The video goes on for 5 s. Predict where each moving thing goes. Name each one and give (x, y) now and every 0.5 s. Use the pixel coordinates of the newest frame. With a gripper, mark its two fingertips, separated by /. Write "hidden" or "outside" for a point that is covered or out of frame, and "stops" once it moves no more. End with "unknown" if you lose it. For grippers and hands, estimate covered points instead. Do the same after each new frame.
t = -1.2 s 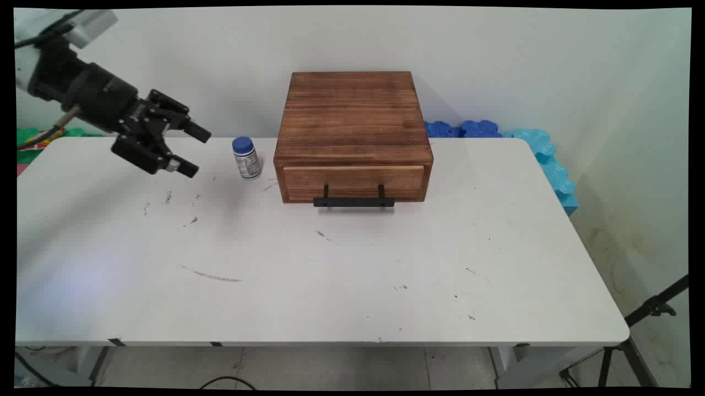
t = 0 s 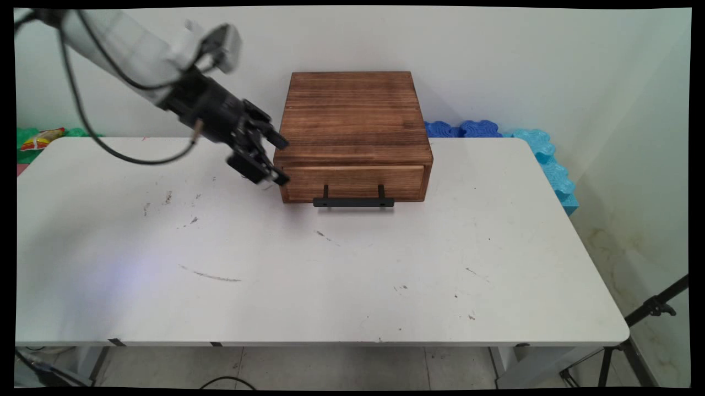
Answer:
wooden drawer with black handle: (354, 147) (354, 147) (354, 147) (354, 147) (354, 147) (354, 153) (355, 160) (355, 174) (356, 190) (356, 210) (357, 223)
black robot gripper: (285, 145)/(286, 180) (317, 169)/(316, 205) (337, 178)/(339, 216) (348, 189)/(351, 226) (353, 197)/(356, 233) (357, 206)/(360, 245) (359, 216)/(365, 257) (358, 236)/(363, 279) (355, 259)/(360, 305) (352, 286)/(358, 336) (351, 304)/(357, 356)

